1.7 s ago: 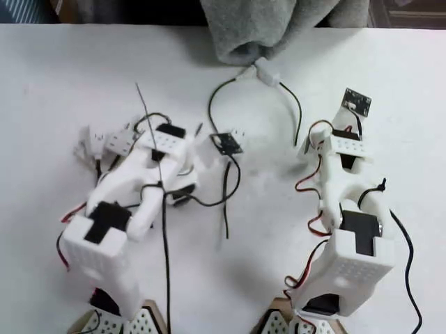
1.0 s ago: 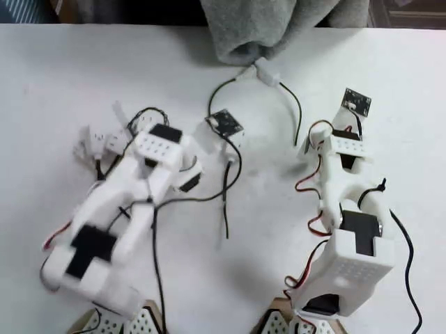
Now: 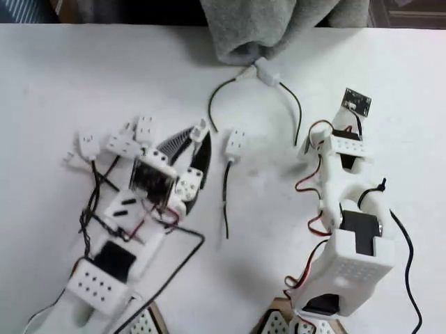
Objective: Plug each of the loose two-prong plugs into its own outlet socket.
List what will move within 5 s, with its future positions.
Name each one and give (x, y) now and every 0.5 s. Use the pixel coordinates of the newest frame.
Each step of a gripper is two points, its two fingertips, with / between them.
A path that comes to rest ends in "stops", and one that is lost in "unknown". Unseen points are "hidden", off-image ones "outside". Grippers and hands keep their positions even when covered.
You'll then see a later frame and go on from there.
white two-prong plug with black cord: (190, 148) (187, 154) (185, 160) (183, 166) (183, 166) (184, 167) (186, 166) (178, 170) (167, 176) (157, 181) (176, 154)
left gripper: (195, 126)/(209, 131) (192, 132)/(207, 136) (189, 137)/(205, 141) (187, 142)/(203, 145) (187, 142)/(203, 145) (187, 144)/(203, 148) (188, 145)/(203, 149) (182, 146)/(196, 150) (174, 147)/(187, 152) (167, 149)/(178, 154) (180, 131)/(190, 136)
right gripper: (304, 156)/(326, 161) (273, 141)/(297, 142) (243, 126)/(268, 123) (212, 123)/(236, 115) (176, 172)/(192, 155) (182, 164)/(196, 148) (191, 157)/(204, 145) (218, 154)/(234, 146) (251, 153)/(271, 148) (283, 151)/(307, 149) (299, 150)/(323, 155)

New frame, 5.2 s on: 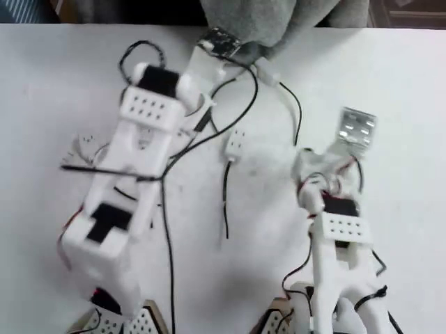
white two-prong plug with black cord: (187, 139) (184, 132) (148, 135) (148, 135) (148, 135) (134, 132) (123, 129) (134, 132) (160, 145) (175, 154) (183, 148)
white outlet socket with black cord: (231, 164) (231, 164) (231, 164) (231, 164) (229, 164) (225, 169) (225, 171) (226, 171) (228, 168) (231, 163) (231, 161)
left gripper: (187, 122)/(197, 127) (180, 114)/(191, 119) (143, 116)/(154, 119) (143, 118)/(154, 120) (143, 118)/(154, 120) (128, 116)/(139, 118) (115, 115)/(126, 117) (128, 116)/(139, 118) (160, 132)/(170, 137) (180, 142)/(189, 149) (190, 134)/(199, 141)
right gripper: (304, 150)/(328, 157) (292, 146)/(314, 153) (234, 134)/(256, 134) (224, 143)/(247, 141) (226, 147)/(241, 143) (201, 163)/(214, 151) (198, 162)/(211, 148) (229, 145)/(245, 135) (279, 162)/(299, 158) (295, 178)/(316, 175) (288, 186)/(310, 183)

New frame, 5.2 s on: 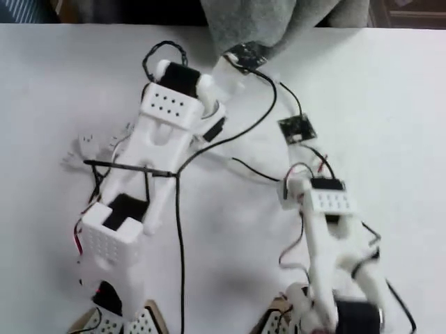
white two-prong plug with black cord: (187, 143) (188, 150) (189, 157) (185, 144) (193, 145) (191, 157) (185, 155) hidden (195, 154) (195, 139) (172, 141)
white outlet socket with black cord: (231, 161) (231, 162) (231, 162) (231, 162) (231, 162) (228, 172) (227, 175) stops
left gripper: (194, 129)/(203, 136) (194, 137)/(203, 144) (194, 146)/(203, 153) (192, 129)/(201, 136) (199, 131)/(208, 138) (196, 144)/(205, 151) (191, 142)/(200, 149) (202, 135)/(211, 143) (211, 129)/(222, 138) (201, 125)/(211, 135) (173, 127)/(187, 133)
right gripper: (283, 191)/(306, 187) (295, 182)/(318, 180) (306, 172)/(331, 173) (309, 170)/(333, 172) (309, 170)/(333, 171) (309, 170)/(333, 171) (309, 170)/(333, 171) (309, 170)/(334, 171) (309, 170)/(334, 171) (309, 170)/(334, 171) (274, 133)/(296, 131)

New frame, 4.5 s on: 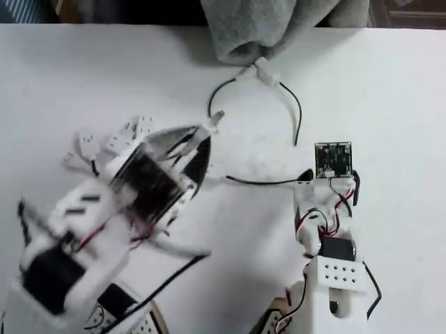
white two-prong plug with black cord: (195, 139) (172, 141) (148, 143) (138, 147) (139, 146) (145, 146) (145, 145) (162, 135) (172, 138) (179, 146) (187, 153)
left gripper: (201, 125)/(211, 135) (173, 127)/(187, 133) (145, 128)/(163, 131) (133, 129)/(152, 130) (134, 128)/(153, 130) (146, 127)/(161, 132) (145, 127)/(159, 131) (164, 117)/(178, 121) (175, 122)/(187, 126) (181, 131)/(193, 135) (188, 140)/(198, 144)
right gripper: (309, 170)/(334, 171) (274, 133)/(296, 131) (238, 96)/(258, 91) (168, 92)/(187, 82) (124, 123)/(140, 113) (143, 105)/(158, 98) (168, 69)/(185, 62) (291, 66)/(311, 63) (322, 102)/(343, 102) (324, 145)/(344, 148) (325, 189)/(345, 194)

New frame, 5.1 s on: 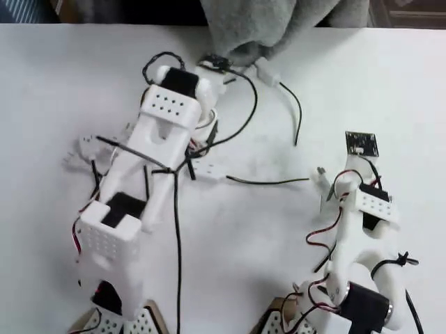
white two-prong plug with black cord: (188, 154) (191, 156) (194, 158) (197, 160) (198, 161) (197, 161) (195, 159) (195, 162) (190, 180) (185, 203) (183, 212)
white outlet socket with black cord: (227, 175) (227, 175) (227, 175) (227, 175) (227, 175) (227, 175) (223, 174) (223, 174) (223, 180) (223, 186) (223, 189)
left gripper: (190, 142)/(199, 146) (191, 144)/(201, 148) (193, 147)/(203, 151) (194, 149)/(204, 153) (195, 151)/(205, 155) (195, 151)/(205, 155) (192, 150)/(201, 154) (189, 152)/(204, 157) (162, 146)/(183, 153) (130, 138)/(156, 147) (93, 179)/(121, 186)
right gripper: (325, 198)/(346, 203) (325, 198)/(345, 203) (325, 198)/(345, 203) (325, 198)/(345, 203) (325, 198)/(345, 203) (325, 198)/(345, 203) (325, 198)/(345, 203) (325, 198)/(345, 203) (319, 197)/(339, 199) (311, 195)/(332, 193) (278, 170)/(298, 159)

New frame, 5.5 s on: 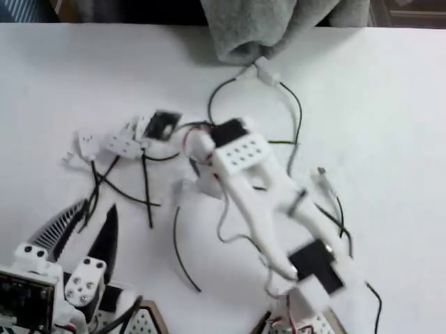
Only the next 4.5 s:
white two-prong plug with black cord: (183, 212) (183, 212) (190, 165) (206, 113) (217, 108) stops
white outlet socket with black cord: (223, 189) (223, 189) (232, 141) (256, 102) (264, 104) stops
white outlet socket with curved black cord: (143, 148) (143, 148) (143, 148) (143, 148) (143, 148) (143, 148) (144, 148) (155, 145) (211, 127) (243, 137)
left gripper: (87, 199)/(115, 203) (93, 198)/(121, 202) (94, 197)/(121, 202) (95, 196)/(122, 200) (100, 190)/(126, 195) stops
right gripper: (199, 189)/(207, 168) (194, 197)/(201, 180) (207, 146)/(215, 130) (234, 101)/(244, 85) (235, 103)/(246, 87) (196, 122)/(207, 106) (157, 141)/(167, 125) (137, 150)/(148, 135) (196, 120)/(211, 112) (226, 126)/(243, 119)

